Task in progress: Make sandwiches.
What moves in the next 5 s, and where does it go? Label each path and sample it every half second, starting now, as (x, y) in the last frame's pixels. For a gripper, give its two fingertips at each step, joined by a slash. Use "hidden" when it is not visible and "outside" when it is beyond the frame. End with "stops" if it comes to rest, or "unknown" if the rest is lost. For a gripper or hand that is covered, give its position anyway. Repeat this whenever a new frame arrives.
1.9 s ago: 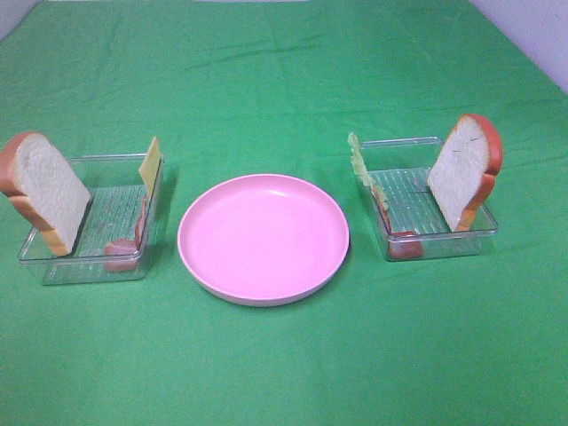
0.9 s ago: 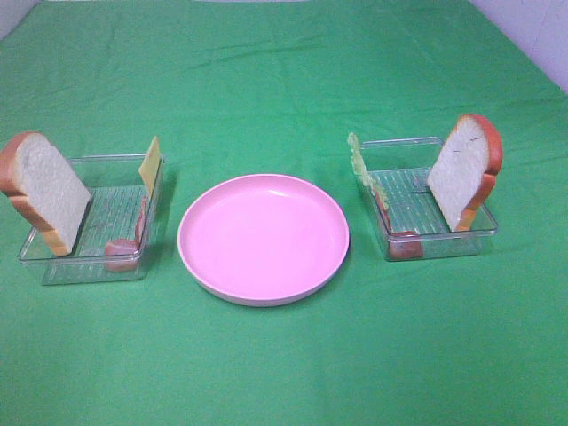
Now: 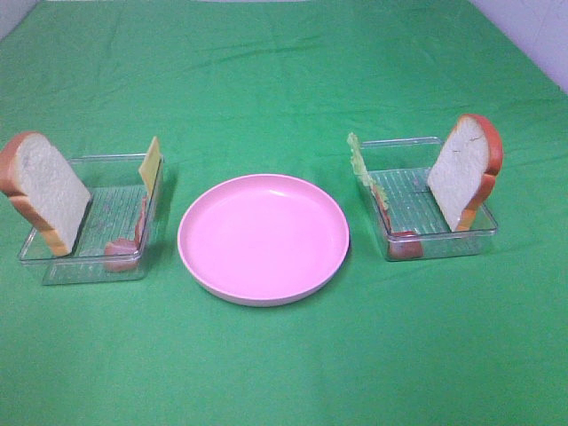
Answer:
white bread slice: (465, 172) (465, 172) (465, 172) (465, 172) (465, 172) (465, 172) (467, 164) (470, 97) (372, 99) (261, 150) (233, 206)
right black gripper: outside outside outside (534, 114)/(566, 120) (486, 117)/(538, 123) (452, 144)/(508, 148) (463, 150)/(498, 147) (475, 79)/(504, 76) (381, 80)/(409, 82) (271, 133)/(297, 139) (238, 189)/(265, 195)

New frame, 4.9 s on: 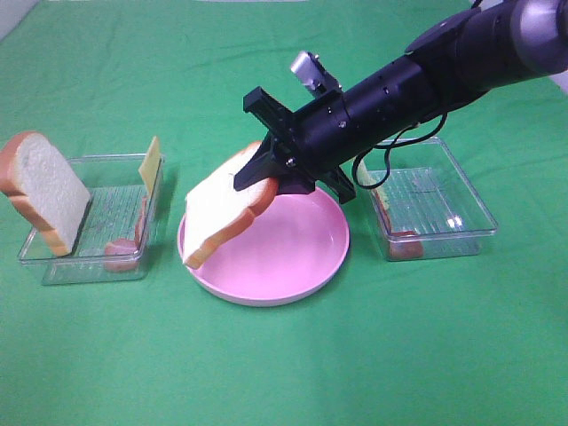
white bread slice: (231, 203) (246, 223) (260, 237) (270, 245) stops
green lettuce leaf: (367, 175) (367, 175) (367, 175) (367, 175) (367, 175) (367, 175) (367, 175) (371, 175) (373, 175) (337, 174) (279, 172)
right black gripper: (237, 187)/(262, 193) (242, 198)/(286, 210) (261, 181)/(314, 196) (289, 151)/(342, 163) (305, 159)/(359, 162) (321, 166)/(375, 160) (337, 166)/(382, 157) (354, 162)/(378, 156) (362, 158)/(373, 155) (332, 156)/(338, 154) (278, 154)/(284, 154)

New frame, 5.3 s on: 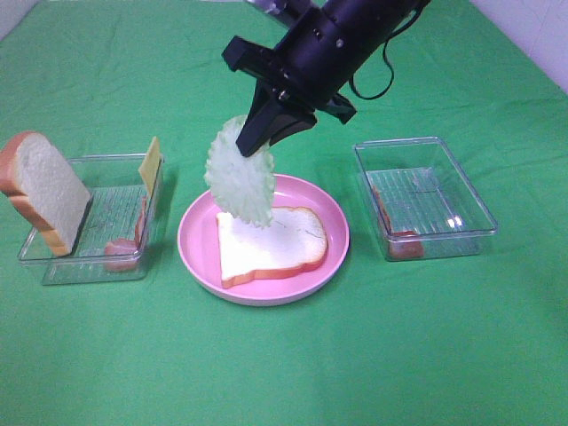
green lettuce leaf: (240, 171) (215, 220) (238, 235) (257, 246) stops
bacon strip: (392, 228) (392, 228) (392, 228) (392, 228) (392, 228) (392, 228) (392, 228) (392, 228) (392, 228) (392, 228) (358, 200)
right black gripper: (242, 154)/(248, 154) (217, 200)/(230, 198) (237, 203)/(273, 198) (261, 197)/(316, 188) (304, 162)/(363, 147) (343, 193)/(404, 173) (344, 214)/(401, 197) (355, 215)/(395, 203) (365, 217)/(389, 210) (376, 215)/(382, 213) (353, 180)/(359, 179)

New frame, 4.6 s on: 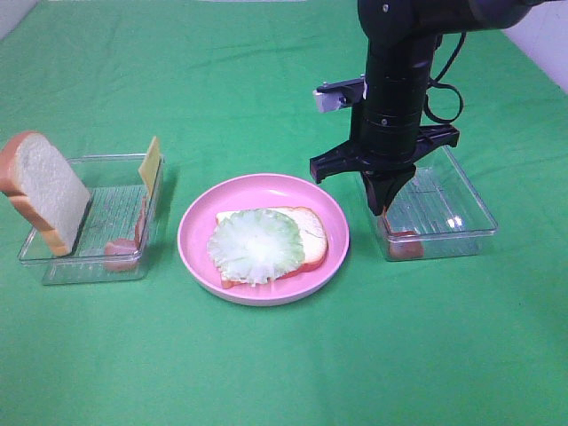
bacon strip: (392, 228) (350, 193) (287, 170) (218, 188) (244, 219) (258, 233) stops
right black gripper: (376, 215)/(382, 213) (347, 172)/(353, 170) (294, 143)/(300, 142) (230, 166)/(237, 166) (265, 201)/(280, 201) (262, 202)/(307, 205) (307, 179)/(362, 173) (435, 219)/(493, 213) outside outside outside

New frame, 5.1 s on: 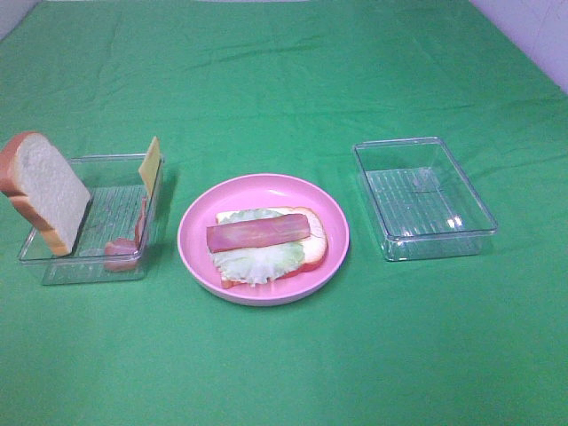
bacon strip: (130, 241) (130, 241) (130, 241) (130, 241) (130, 241) (130, 241) (130, 241) (130, 241) (130, 241) (147, 235) (231, 205)
left black gripper: outside outside outside outside outside (68, 203)/(138, 199) (89, 218)/(160, 218) (102, 230)/(163, 231) (124, 229)/(155, 229) (153, 220)/(160, 220) (230, 182)/(237, 179)

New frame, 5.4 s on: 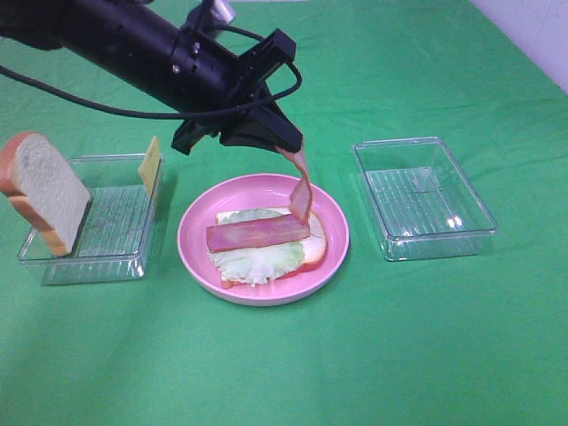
bacon strip: (299, 181) (286, 209) (276, 230) (273, 232) stops
yellow cheese slice: (150, 167) (150, 167) (150, 167) (150, 167) (150, 167) (150, 167) (149, 168) (148, 168) (175, 161) (225, 148) (255, 139)
left black gripper: (292, 151)/(299, 146) (261, 181)/(277, 177) (222, 188)/(251, 185) (161, 134)/(217, 133) (114, 131)/(183, 132) (104, 156)/(162, 158) (120, 162)/(158, 164) (137, 169)/(154, 171) (172, 163)/(179, 163) (222, 145)/(229, 142) (252, 134)/(259, 130)

